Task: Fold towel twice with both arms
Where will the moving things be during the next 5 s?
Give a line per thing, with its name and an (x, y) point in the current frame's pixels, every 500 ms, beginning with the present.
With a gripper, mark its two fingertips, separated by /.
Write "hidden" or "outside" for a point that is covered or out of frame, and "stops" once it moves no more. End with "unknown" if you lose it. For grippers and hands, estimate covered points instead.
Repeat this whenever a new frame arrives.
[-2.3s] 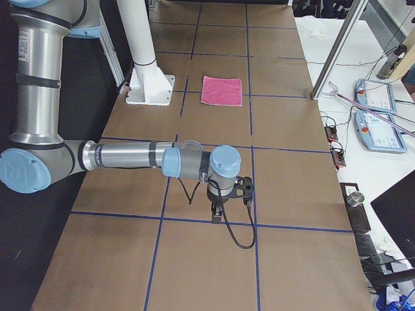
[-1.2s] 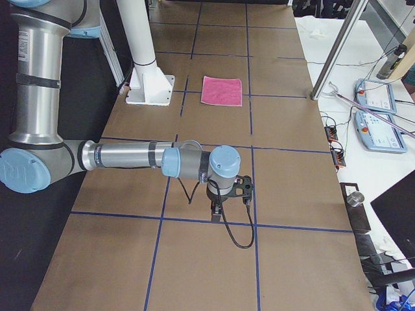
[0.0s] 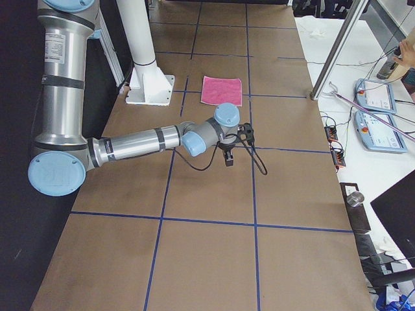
robot's left gripper: outside/(229, 1) (235, 9)/(233, 13) (233, 29)/(234, 33) (231, 42)/(235, 47) (229, 47)/(234, 52) (229, 47)/(233, 52) (229, 47)/(233, 51) (226, 49)/(230, 54) (214, 62)/(220, 67) (204, 72)/(209, 78) (202, 76)/(206, 79)
robot's right gripper: (224, 146)/(228, 164) (221, 117)/(221, 133) (212, 97)/(208, 111) (209, 89)/(204, 100) (209, 93)/(204, 103) (205, 97)/(200, 106) (204, 100)/(200, 106) (202, 103)/(202, 103) stops

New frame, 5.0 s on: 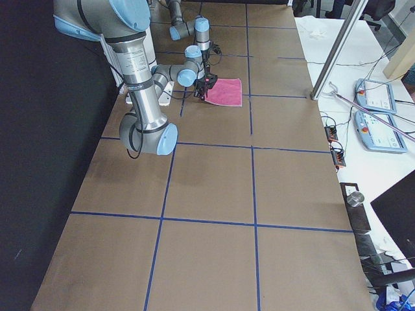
pink and grey towel: (223, 91) (223, 91) (223, 91) (224, 92) (225, 94) (227, 95) (230, 95) stops
robot's left gripper: (202, 76)/(206, 79) (203, 77)/(205, 79) (204, 78)/(204, 78) (204, 76)/(204, 76) (205, 75)/(205, 75) (219, 76)/(219, 76) (229, 76)/(229, 76) (233, 79)/(233, 79) (235, 79)/(235, 79) (229, 76)/(234, 79) (221, 78)/(228, 81)
robot's right gripper: (203, 100)/(203, 100) (203, 100)/(203, 100) (204, 99)/(204, 100) (202, 100)/(202, 100) (204, 99)/(204, 99) (221, 99)/(221, 99) (231, 102)/(231, 102) (234, 103)/(234, 103) (237, 101)/(235, 104) (241, 94)/(234, 104) (243, 94)/(237, 105)

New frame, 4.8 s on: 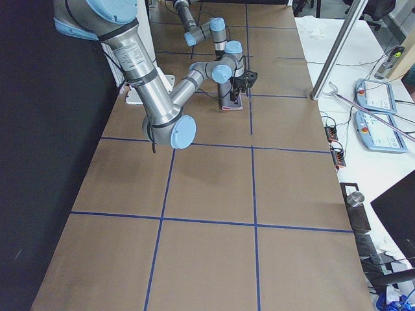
robot's left gripper: (223, 78)/(229, 80) (218, 80)/(225, 83) (215, 82)/(222, 85) (216, 82)/(222, 85) (217, 83)/(221, 84) (220, 83)/(220, 83) (224, 80)/(224, 80) (228, 77)/(228, 77) (223, 86)/(223, 86) (226, 99)/(226, 100) (227, 96)/(229, 99)
robot's right gripper: (243, 94)/(236, 104) (243, 95)/(236, 106) (242, 96)/(236, 106) (242, 96)/(236, 107) (242, 96)/(236, 106) (241, 96)/(235, 107) (241, 95)/(235, 106) (242, 97)/(236, 109) (243, 101)/(237, 113) (240, 102)/(233, 114) (240, 101)/(233, 113)

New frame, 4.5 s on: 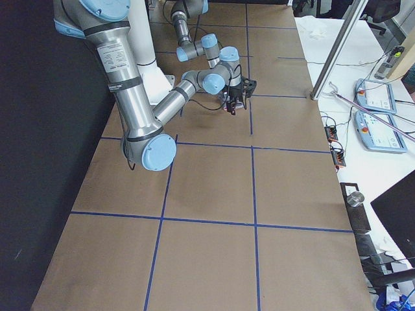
robot's left gripper: (226, 99)/(226, 100) (227, 96)/(229, 99) (234, 78)/(237, 80) (240, 61)/(242, 64) (247, 32)/(246, 36) (242, 9)/(239, 13) outside/(234, 1) outside stops
robot's right gripper: (240, 102)/(233, 114) (240, 101)/(233, 113) (243, 107)/(237, 121) (242, 124)/(238, 139) (237, 138)/(233, 155) (226, 168)/(226, 188) (217, 196)/(219, 218) (216, 199)/(217, 222) (218, 196)/(219, 219) stops

